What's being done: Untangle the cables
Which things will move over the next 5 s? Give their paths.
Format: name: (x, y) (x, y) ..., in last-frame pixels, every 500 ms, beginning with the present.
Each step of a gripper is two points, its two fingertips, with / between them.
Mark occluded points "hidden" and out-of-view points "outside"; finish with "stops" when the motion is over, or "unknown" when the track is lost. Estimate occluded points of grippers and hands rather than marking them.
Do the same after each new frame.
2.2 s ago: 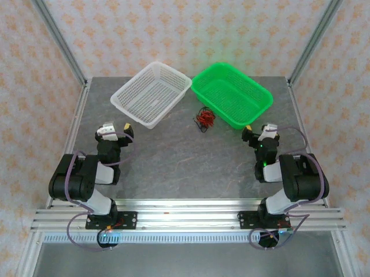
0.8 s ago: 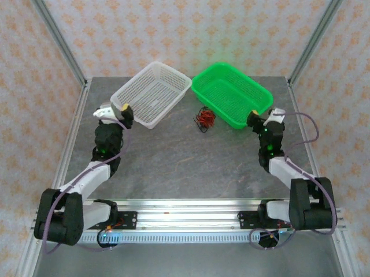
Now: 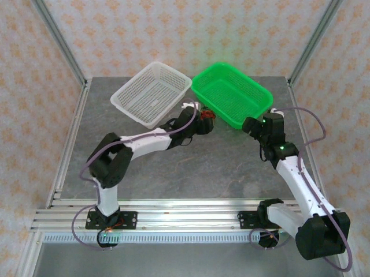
red cable: (206, 118) (206, 118) (206, 118) (206, 118) (206, 118) (204, 122) (199, 135) (191, 151) (189, 153) (190, 153) (195, 151)
black cable: (204, 121) (204, 121) (204, 121) (204, 121) (204, 120) (202, 123) (196, 135) (187, 152) (185, 154) (185, 155) (189, 153)
robot's left gripper: (196, 122)/(210, 121) (200, 121)/(213, 119) (194, 121)/(208, 119) (196, 120)/(210, 117) (196, 120)/(204, 118) (197, 123)/(199, 123) (193, 135)/(194, 135) (185, 153)/(187, 152) (186, 155)/(187, 155) (183, 156)/(185, 156) (170, 145)/(182, 145)
robot's right gripper: (249, 122)/(267, 130) (247, 124)/(264, 132) (246, 125)/(263, 132) (245, 125)/(262, 133) (245, 126)/(261, 133) (239, 127)/(255, 132) (210, 142)/(225, 142) (198, 153)/(211, 151) (193, 155)/(204, 154) (196, 156)/(196, 156) (198, 157)/(199, 157)

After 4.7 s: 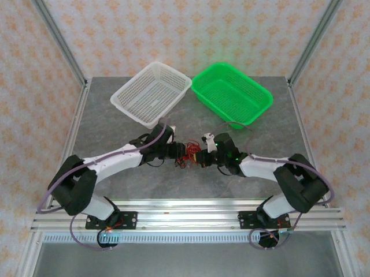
red cable: (190, 153) (198, 150) (203, 150) (201, 152) (198, 153) (199, 155) (199, 157) (189, 158) stops
black cable: (184, 156) (193, 152) (197, 150) (193, 151) (190, 151) (189, 152) (188, 152) (180, 153) (177, 154) (178, 154) (178, 157)
robot's left gripper: (177, 151)/(184, 150) (172, 142)/(185, 143) (183, 149)/(196, 150) (186, 152)/(198, 151) (179, 154)/(188, 152) (180, 153)/(182, 153) (179, 151)/(179, 151) (165, 152)/(165, 152) (168, 154)/(168, 154) (168, 153)/(168, 153) (168, 157)/(168, 157)
robot's right gripper: (195, 156)/(196, 156) (204, 155)/(205, 155) (209, 156)/(210, 156) (206, 156)/(207, 157) (202, 162)/(202, 162) (208, 164)/(209, 164) (215, 162)/(223, 168) (220, 161)/(227, 164) (189, 164)/(201, 168) (198, 162)/(198, 162) (202, 155)/(204, 154)

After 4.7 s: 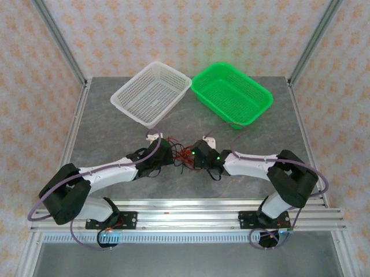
red cable: (186, 156) (188, 160) (191, 164) (189, 166) (187, 167) (186, 166) (185, 160) (183, 162) stops
black cable: (178, 155) (178, 159) (179, 162) (178, 163) (177, 163) (177, 163) (178, 163) (177, 165) (177, 166) stops
robot's left gripper: (168, 153)/(168, 153) (168, 161)/(168, 161) (169, 165)/(169, 165) (170, 164)/(170, 164) (169, 163)/(169, 163) (168, 165)/(168, 165) (161, 162)/(172, 161) (167, 157)/(179, 161) (179, 156)/(183, 158) (182, 156)/(183, 157) (185, 159)/(186, 159)
robot's right gripper: (201, 159)/(202, 159) (204, 155)/(213, 153) (201, 158)/(213, 164) (192, 166)/(203, 174) (194, 172)/(206, 178) (204, 174)/(205, 174) (200, 158)/(200, 158) (197, 157)/(197, 157) (198, 159)/(199, 159) (192, 156)/(206, 157) (192, 157)/(203, 162)

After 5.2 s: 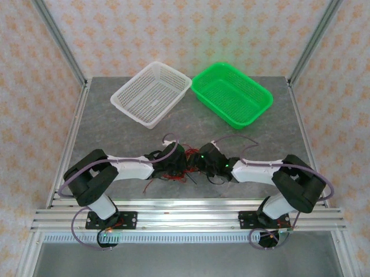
red cable: (183, 165) (185, 167) (188, 168) (188, 165) (187, 159) (187, 155) (186, 151) (185, 149) (185, 147) (188, 147) (189, 149)
black cable: (177, 169) (180, 172) (182, 174) (184, 174) (180, 169) (182, 163) (181, 158) (181, 157) (182, 155) (188, 157) (191, 156)
robot's left gripper: (185, 161)/(185, 161) (182, 159)/(186, 158) (176, 156)/(187, 156) (177, 159)/(188, 161) (169, 148)/(178, 148) (166, 145)/(179, 144) (170, 143)/(181, 142) (167, 153)/(178, 152) (164, 154)/(174, 153) (159, 153)/(172, 151) (168, 149)/(180, 147)
robot's right gripper: (191, 160)/(200, 165) (194, 161)/(195, 161) (196, 160)/(197, 160) (194, 158)/(195, 158) (196, 150)/(197, 150) (201, 144)/(204, 143) (196, 141)/(208, 143) (190, 149)/(201, 154) (193, 150)/(195, 151) (195, 146)/(195, 146) (195, 154)/(195, 154)

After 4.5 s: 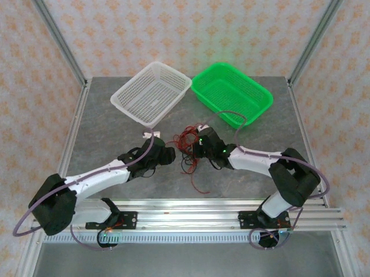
red cable: (188, 147) (189, 149) (189, 150) (189, 152) (186, 152) (184, 153) (184, 154) (191, 156) (201, 159) stops
black cable: (188, 157) (191, 156) (194, 156) (197, 155) (196, 156) (195, 156) (194, 156) (200, 154) (206, 155) stops
robot's left gripper: (159, 153)/(172, 151) (168, 149)/(180, 148) (170, 150)/(181, 149) (164, 157)/(175, 155) (165, 159)/(177, 157) (167, 150)/(179, 148) (170, 146)/(182, 147) (163, 152)/(176, 152) (161, 153)/(173, 152) (173, 148)/(187, 148) (182, 149)/(195, 152)
robot's right gripper: (195, 146)/(195, 146) (195, 154)/(195, 154) (201, 151)/(202, 151) (210, 139)/(213, 138) (201, 139)/(214, 141) (196, 156)/(209, 161) (193, 155)/(206, 161) (215, 151)/(215, 152) (232, 150)/(234, 151) (217, 145)/(231, 151) (210, 159)/(223, 164)

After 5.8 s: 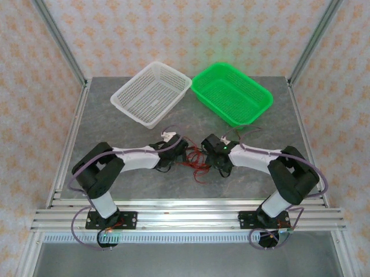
red cable: (197, 159) (199, 160) (201, 161) (203, 162) (204, 162) (200, 160) stops
black cable: (203, 154) (205, 155) (207, 156) (208, 157) stops
robot's left gripper: (167, 154)/(181, 153) (155, 160)/(169, 157) (156, 155)/(171, 152) (174, 146)/(190, 146) (182, 157)/(196, 159) (169, 155)/(183, 154) (160, 155)/(174, 153) (160, 151)/(177, 149) (178, 149)/(188, 150) (191, 159)/(195, 160) (176, 153)/(185, 152)
robot's right gripper: (213, 161)/(226, 165) (215, 159)/(227, 164) (225, 150)/(237, 155) (220, 137)/(234, 142) (221, 147)/(233, 150) (225, 146)/(236, 151) (238, 154)/(238, 154) (236, 153)/(244, 157) (226, 142)/(229, 143) (213, 149)/(213, 149) (215, 149)/(216, 149)

